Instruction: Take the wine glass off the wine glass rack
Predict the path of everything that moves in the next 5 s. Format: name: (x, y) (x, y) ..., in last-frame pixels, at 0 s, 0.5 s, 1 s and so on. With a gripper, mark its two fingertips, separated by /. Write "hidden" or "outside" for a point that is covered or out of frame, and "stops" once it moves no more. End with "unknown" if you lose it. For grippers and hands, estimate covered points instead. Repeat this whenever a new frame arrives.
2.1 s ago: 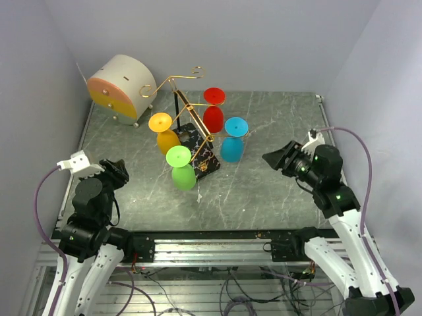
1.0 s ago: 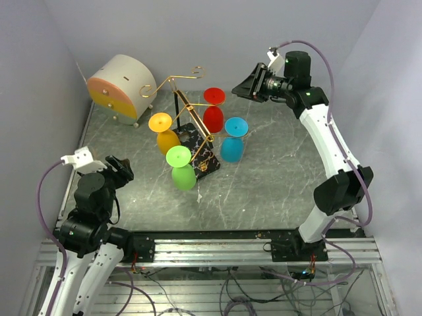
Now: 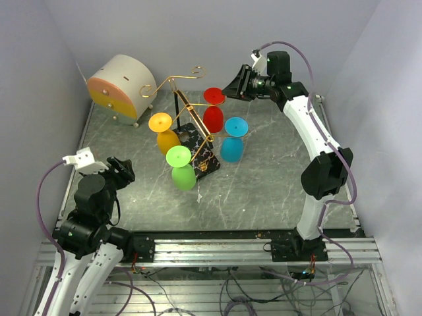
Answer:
red wine glass: (214, 111) (214, 111) (217, 110) (221, 107) (223, 103) (220, 102) (213, 103) (211, 108) (213, 119) (215, 130) (214, 131)
robot's left gripper: (113, 166)/(128, 160) (113, 166)/(128, 160) (114, 166)/(128, 160) (114, 166)/(128, 160) (114, 166)/(128, 160) (114, 166)/(128, 160) (114, 166)/(128, 160) (113, 166)/(128, 160) (115, 165)/(134, 157) (139, 148)/(152, 142) (156, 176)/(162, 167)
robot's right gripper: (222, 93)/(226, 95) (218, 91)/(222, 93) (215, 94)/(219, 96) (216, 95)/(216, 95) (224, 94)/(224, 95) (222, 99)/(222, 99) (216, 98)/(216, 98) (212, 88)/(213, 88) (240, 74)/(241, 74) (214, 146)/(214, 145) (199, 167)/(199, 166)

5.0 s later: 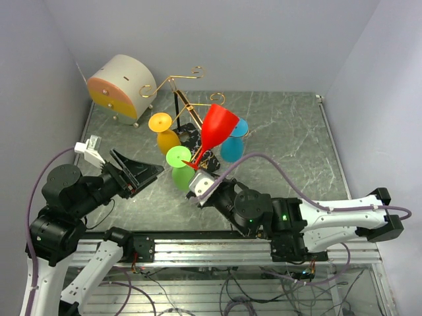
red wine glass: (214, 131) (189, 139) (184, 140) (182, 155) (176, 160) (171, 168) (172, 168) (177, 163) (184, 151) (222, 84) (286, 96)
robot's left gripper: (156, 176)/(162, 167) (158, 178)/(163, 167) (162, 175)/(163, 172) (164, 178)/(164, 178) (152, 180)/(152, 180) (148, 186)/(148, 186) (146, 187)/(146, 187) (152, 178)/(152, 178) (153, 173)/(153, 173) (130, 162)/(138, 159) (122, 158)/(131, 156)
robot's right gripper: (199, 167)/(199, 166) (176, 178)/(176, 177) (168, 179)/(169, 178) (186, 185)/(192, 176) (224, 180)/(237, 170) (240, 135)/(259, 128) (234, 66)/(235, 66) (201, 141)/(210, 129) (195, 145)/(195, 144) (247, 72)/(248, 72) (295, 107)/(296, 108)

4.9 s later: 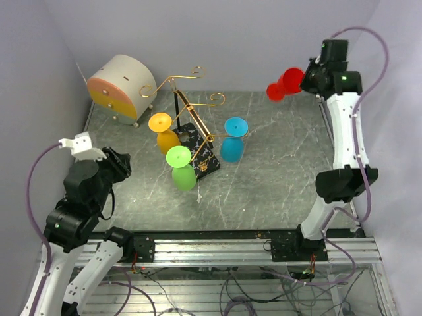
red wine glass: (287, 84) (284, 131) (283, 147) stops
robot's left gripper: (118, 157)/(128, 155) (125, 165)/(134, 163) stops
robot's right gripper: (300, 86)/(301, 87) (297, 138)/(298, 139) (295, 144)/(297, 145) (293, 141)/(297, 142) (270, 110)/(276, 113) (242, 124)/(247, 126) (246, 122)/(251, 124) (244, 122)/(249, 124) (242, 123)/(246, 125) stops

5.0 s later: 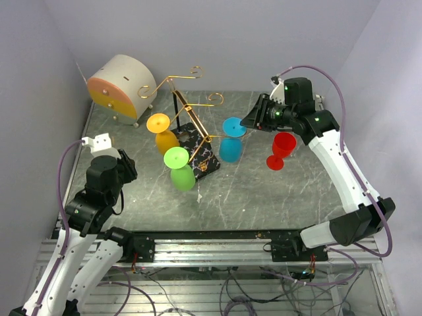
blue wine glass: (232, 141) (231, 141) (233, 142) (245, 140) (246, 134) (250, 134) (246, 139) (236, 133) (250, 103) (245, 96) (218, 111)
robot's left gripper: (125, 163)/(132, 161) (125, 163)/(132, 161) (125, 163)/(132, 161) (125, 163)/(132, 161) (125, 163)/(132, 161) (125, 163)/(132, 161) (125, 163)/(132, 161) (125, 163)/(132, 161) (118, 165)/(133, 160) (126, 151)/(142, 147) (148, 166)/(153, 157)
robot's right gripper: (241, 123)/(246, 125) (240, 122)/(245, 123) (238, 121)/(243, 122) (237, 122)/(240, 123) (238, 124)/(238, 124) (244, 124)/(244, 124) (240, 131)/(241, 131) (230, 124)/(230, 124) (241, 96)/(241, 96) (242, 108)/(242, 107) (205, 137)/(206, 136)

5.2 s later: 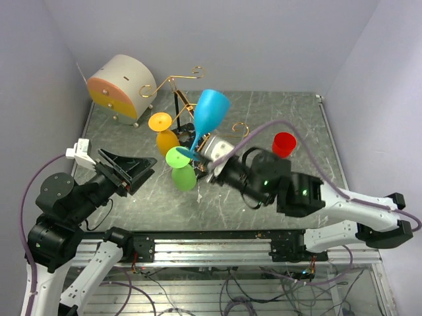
blue wine glass: (207, 118) (188, 133) (181, 139) (174, 150) (171, 155) (173, 156) (180, 153) (181, 152) (182, 146) (203, 116) (267, 76)
robot's left gripper: (153, 170)/(155, 159) (158, 173)/(157, 160) (161, 172)/(160, 171) (157, 171)/(157, 171) (149, 169)/(149, 169) (146, 167)/(146, 167) (151, 163)/(151, 163) (151, 162)/(151, 162) (153, 161)/(153, 161) (141, 157)/(149, 154) (126, 160)/(134, 158)
robot's right gripper: (194, 153)/(195, 152) (174, 172)/(174, 171) (166, 179)/(166, 178) (190, 182)/(199, 170) (241, 143)/(242, 143) (211, 116)/(217, 113) (213, 129)/(218, 121) (200, 138)/(205, 132) (200, 135)/(200, 135) (214, 112)/(215, 112) (289, 59)/(289, 60)

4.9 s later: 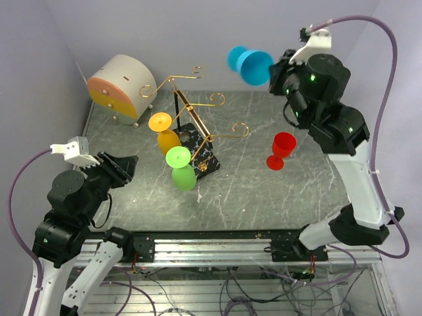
blue wine glass: (251, 65) (309, 105) (309, 134) (305, 144) (302, 150) stops
robot's left gripper: (128, 158)/(136, 156) (126, 165)/(135, 163) stops
robot's right gripper: (271, 66)/(272, 66) (324, 105)/(324, 106) (323, 135)/(323, 136) (320, 146)/(320, 147) (317, 151)/(318, 152) (318, 142)/(322, 146) (253, 115)/(266, 117) (183, 132)/(185, 132) (184, 148)/(191, 147) (184, 151)/(190, 150) (183, 154)/(188, 153)

